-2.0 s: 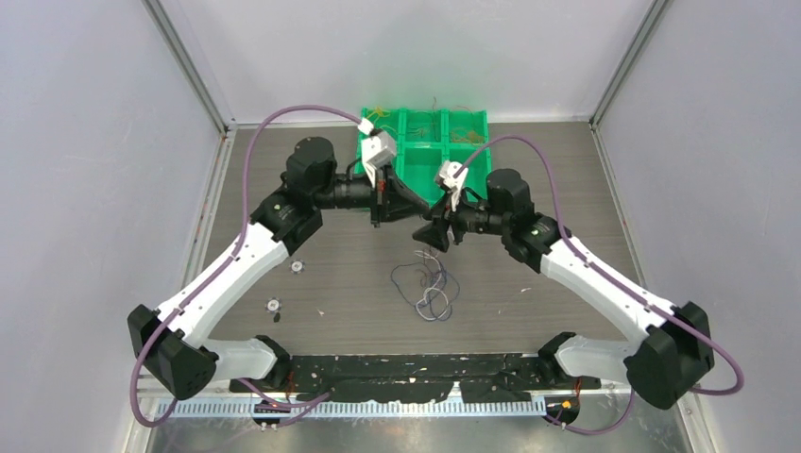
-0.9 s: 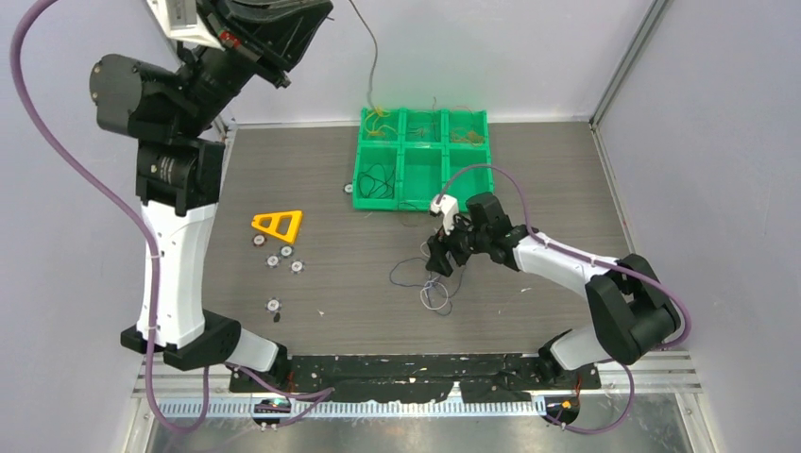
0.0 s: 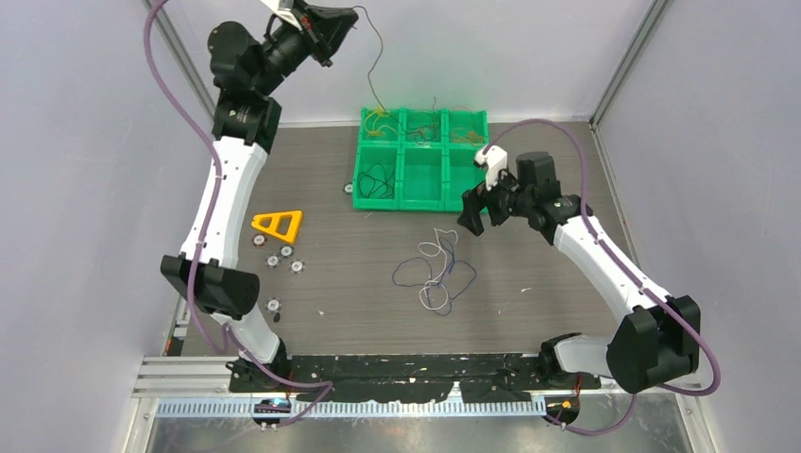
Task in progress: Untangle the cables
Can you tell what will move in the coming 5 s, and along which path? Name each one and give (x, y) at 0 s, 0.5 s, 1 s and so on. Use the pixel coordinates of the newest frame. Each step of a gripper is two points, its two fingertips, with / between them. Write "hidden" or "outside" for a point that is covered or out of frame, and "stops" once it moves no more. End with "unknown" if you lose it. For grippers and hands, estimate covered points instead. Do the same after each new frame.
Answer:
dark thin cable: (374, 103) (373, 115) (369, 115) (361, 109) (354, 115) (367, 157) (374, 179) (376, 185) stops
robot's left gripper: (355, 11)/(356, 12) (364, 28)/(365, 28) (356, 27)/(357, 27) (351, 15)/(352, 16) (352, 33)/(353, 33) (369, 112)/(370, 112) (372, 169)/(373, 169) (377, 171)/(378, 172) (362, 144)/(389, 159) (354, 198)/(374, 215) (386, 247)/(402, 263)
robot's right gripper: (460, 220)/(484, 200) (477, 209)/(504, 192) (477, 210)/(504, 193) (478, 212)/(504, 195) (476, 213)/(502, 196) (476, 215)/(503, 198) (479, 217)/(505, 201) (482, 226)/(508, 209) (481, 246)/(503, 227) (453, 272)/(468, 252) (444, 268)/(452, 258)

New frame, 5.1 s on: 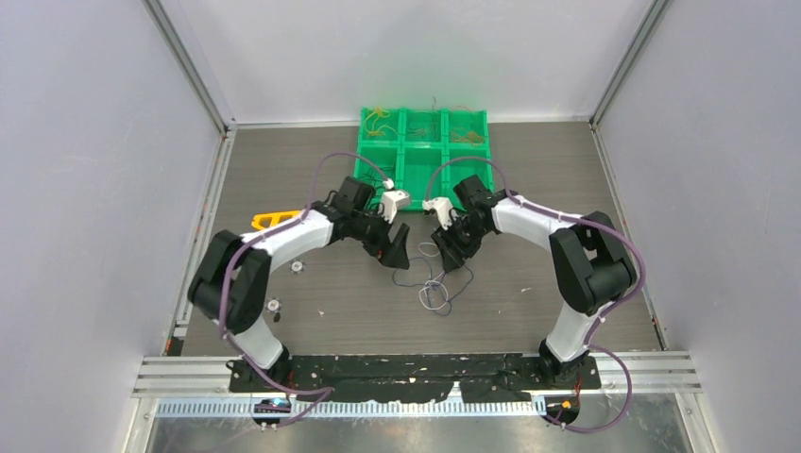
white cable: (436, 269) (429, 261) (432, 253) (447, 249) (462, 254) (470, 257) (463, 240) (436, 181) (437, 171) (448, 164) (466, 138)
blue cable: (436, 275) (430, 265) (433, 248) (457, 247) (489, 270) (489, 273) (485, 268) (461, 254) (426, 244) stops
robot's left gripper: (392, 250)/(408, 265) (405, 266)/(406, 267) (353, 196)/(353, 196) (338, 145)/(339, 146) (336, 156)/(336, 157) (335, 207)/(346, 229) (327, 200)/(344, 224) (325, 182)/(348, 208) (395, 189)/(407, 226) (425, 238)/(435, 258) (407, 274)/(408, 275)
robot's right gripper: (446, 270)/(454, 260) (469, 271)/(471, 268) (495, 270)/(496, 269) (513, 272)/(513, 271) (513, 288)/(525, 273) (477, 253)/(492, 229) (448, 243)/(449, 241) (459, 148)/(460, 147) (437, 143)/(437, 142) (443, 115)/(444, 114) (479, 84)/(481, 83)

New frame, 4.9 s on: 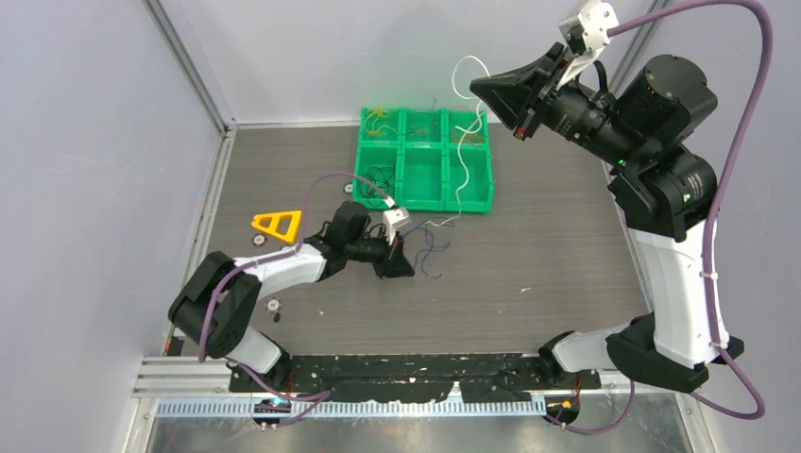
white cable: (466, 135) (467, 147) (470, 149) (478, 150) (471, 160) (469, 155) (464, 156) (458, 164) (460, 174) (465, 182) (466, 180)
blue cable: (429, 247) (436, 245) (441, 245) (439, 249) (440, 267) (435, 279) (423, 275) (416, 270) stops
robot's left gripper: (414, 271)/(415, 272) (403, 244)/(412, 266) (444, 219)/(449, 246) (454, 234)/(454, 235) (450, 234)/(451, 235) (421, 279)/(421, 280) (410, 257)/(410, 258) (400, 250)/(401, 250) stops
robot's right gripper: (473, 82)/(474, 81) (474, 94)/(475, 93) (472, 101)/(473, 100) (482, 101)/(484, 100) (472, 137)/(473, 136) (478, 102)/(479, 101) (464, 132)/(465, 132) (455, 144)/(455, 143) (454, 168)/(454, 167) (457, 187)/(463, 179) (453, 169)/(467, 160)

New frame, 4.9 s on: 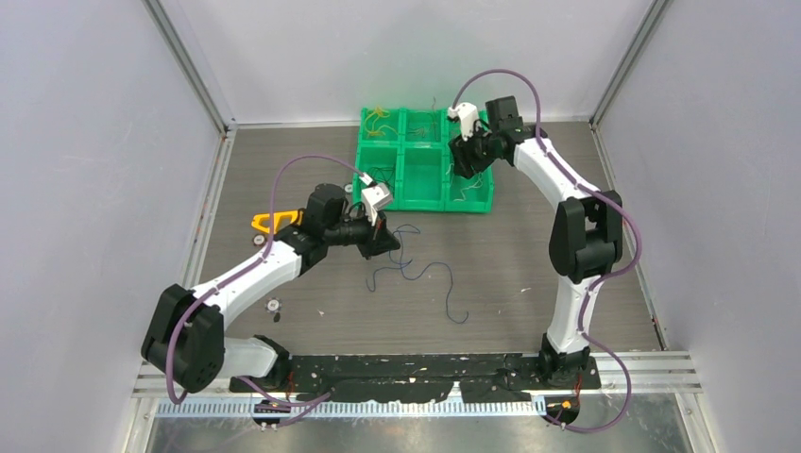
blue cable: (414, 269) (414, 269) (414, 269) (414, 269) (414, 269) (414, 269) (414, 269) (421, 263) (432, 236) (422, 165) (421, 132)
robot's left gripper: (399, 243)/(399, 244) (399, 242)/(400, 243) (399, 243)/(399, 243) (399, 243)/(399, 243) (398, 243)/(399, 244) (398, 244)/(399, 244) (398, 244)/(398, 244) (401, 232)/(402, 232) (423, 176)/(423, 177) (414, 96)/(414, 97) (417, 56)/(418, 57)
robot's right gripper: (455, 173)/(467, 163) (449, 165)/(463, 163) (448, 171)/(455, 171) (461, 170)/(463, 170) (449, 169)/(459, 170) (447, 169)/(454, 170) (453, 168)/(454, 168) (462, 177)/(479, 175) (465, 177)/(490, 162) (495, 185)/(522, 175) (503, 184)/(532, 175)

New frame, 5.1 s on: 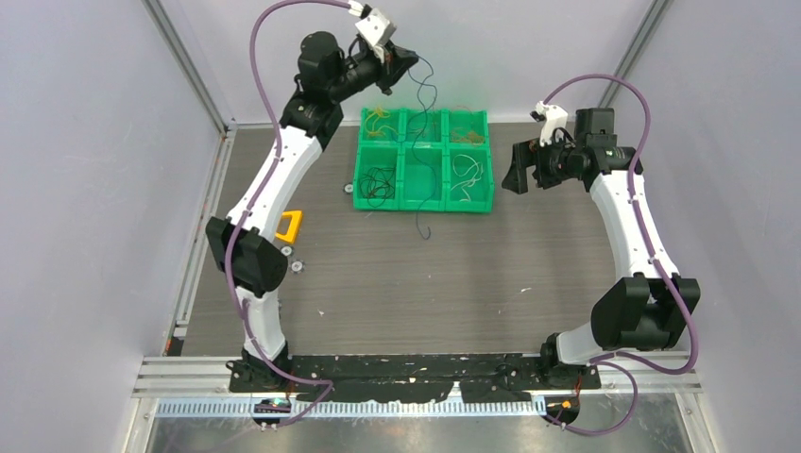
blue cable: (423, 135) (418, 108) (409, 90) (416, 98) (421, 123) (422, 158) (419, 166) (419, 169) (420, 174) (423, 183) (423, 186)
robot's left gripper: (418, 55)/(418, 56) (413, 11)/(414, 12) outside (399, 3)/(400, 4) (421, 27)/(422, 28) (442, 123)/(442, 124) (423, 134)/(424, 134) (408, 149)/(409, 149) (400, 159)/(400, 159) (411, 178)/(412, 178) (406, 158)/(432, 171)
robot's right gripper: (504, 185)/(533, 175) (506, 184)/(535, 176) (506, 184)/(535, 176) (504, 186)/(533, 178) (505, 189)/(533, 183) (506, 190)/(535, 184) (506, 191)/(534, 185) (506, 191)/(534, 186) (506, 194)/(534, 188) (503, 191)/(530, 187) (488, 178)/(513, 173)

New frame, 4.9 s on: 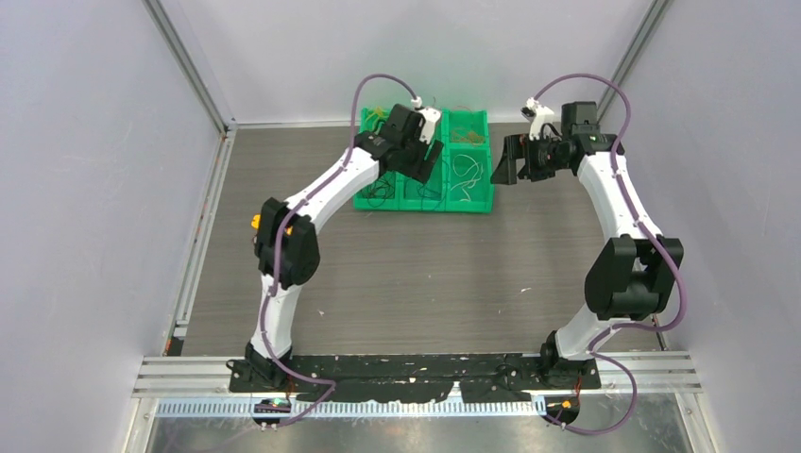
robot's left gripper: (408, 164)/(430, 176) (372, 169)/(398, 175) (337, 182)/(363, 185) (325, 190)/(353, 192) stops
robot's right gripper: (491, 180)/(517, 176) (450, 190)/(464, 182) (413, 216)/(425, 205) (411, 218)/(425, 214) (409, 207)/(414, 207) (414, 193)/(415, 193) (409, 176)/(410, 176) (402, 183)/(414, 181) (425, 176)/(436, 172) (432, 176)/(442, 173) (432, 175)/(436, 174)

